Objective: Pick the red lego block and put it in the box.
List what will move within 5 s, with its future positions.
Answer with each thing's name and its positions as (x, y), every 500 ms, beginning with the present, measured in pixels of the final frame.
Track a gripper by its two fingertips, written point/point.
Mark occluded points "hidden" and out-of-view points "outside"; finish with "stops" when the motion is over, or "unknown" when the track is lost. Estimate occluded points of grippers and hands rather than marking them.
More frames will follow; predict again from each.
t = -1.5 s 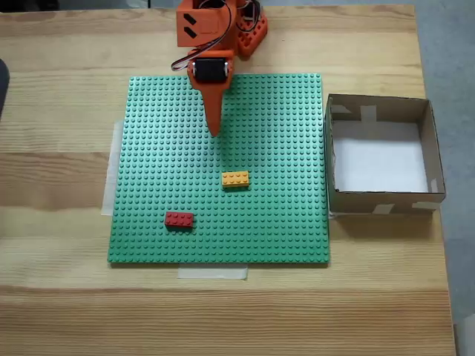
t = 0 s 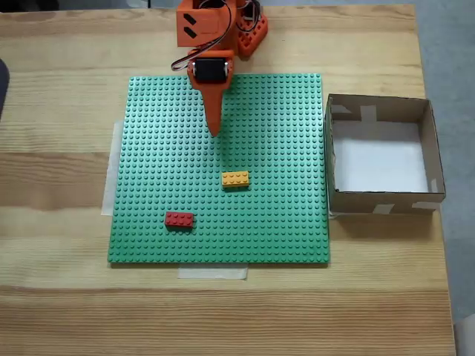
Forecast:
gripper: (214, 141)/(214, 141) (214, 141)/(214, 141) (214, 141)/(214, 141) (214, 141)/(214, 141) (214, 141)/(214, 141) (214, 141)/(214, 141) (215, 141)/(215, 141) (212, 129)/(212, 129) (206, 126)/(205, 128) (195, 128)/(191, 138) (176, 141)/(172, 157)

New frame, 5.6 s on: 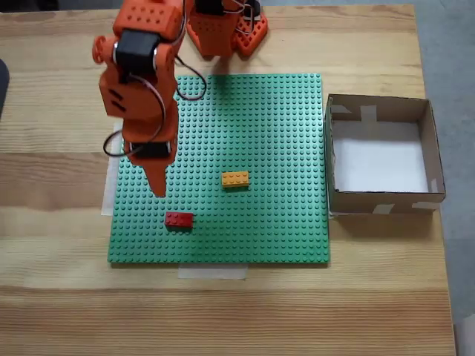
red lego block: (179, 220) (179, 220) (179, 220) (179, 220) (179, 220) (179, 220) (179, 220) (177, 215) (170, 205) (157, 185) (195, 137)
gripper: (164, 175)/(161, 195) (170, 189)/(165, 215) (182, 204)/(176, 231) (183, 215)/(177, 243) (183, 220)/(178, 248) (185, 221)/(181, 246) (178, 220)/(175, 236) (178, 218)/(176, 229) (174, 212)/(172, 221) (157, 190)/(154, 199) (188, 147)/(186, 153)

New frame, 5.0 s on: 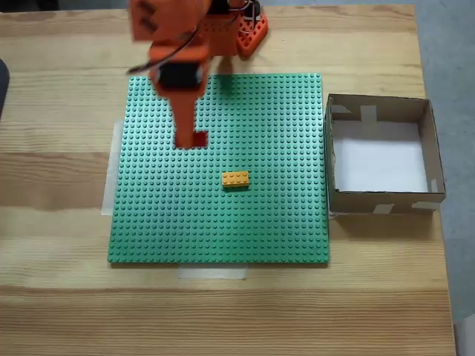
red lego block: (191, 139) (249, 96) (322, 80) (352, 89) (379, 100) (395, 116) (400, 137) (399, 149) (391, 150) (387, 153) (388, 158)
gripper: (182, 150)/(180, 157) (246, 104)/(248, 107) (313, 91)/(318, 92) (364, 81)/(372, 82) (386, 98)/(394, 101) (395, 121)/(403, 124) (400, 142)/(408, 146) (402, 152)/(410, 157) (388, 157)/(395, 163) (385, 157)/(392, 162) (389, 164)/(397, 169)

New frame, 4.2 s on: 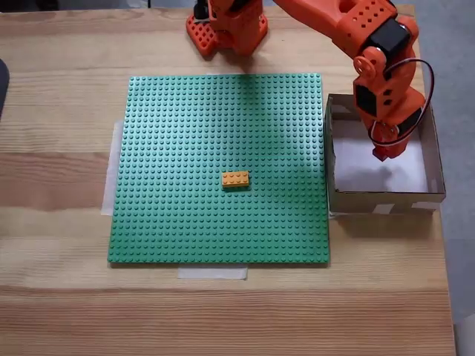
red lego block: (386, 150) (387, 155) (389, 160) (390, 165) stops
gripper: (385, 153)/(393, 159) (385, 161)/(393, 166) (388, 165)/(396, 170) (390, 166)/(399, 173) (394, 163)/(406, 172) (400, 145)/(408, 148) (372, 128)/(372, 128) (287, 128)/(287, 128) (208, 124)/(208, 124) (197, 121)/(197, 121) (204, 135)/(204, 135)

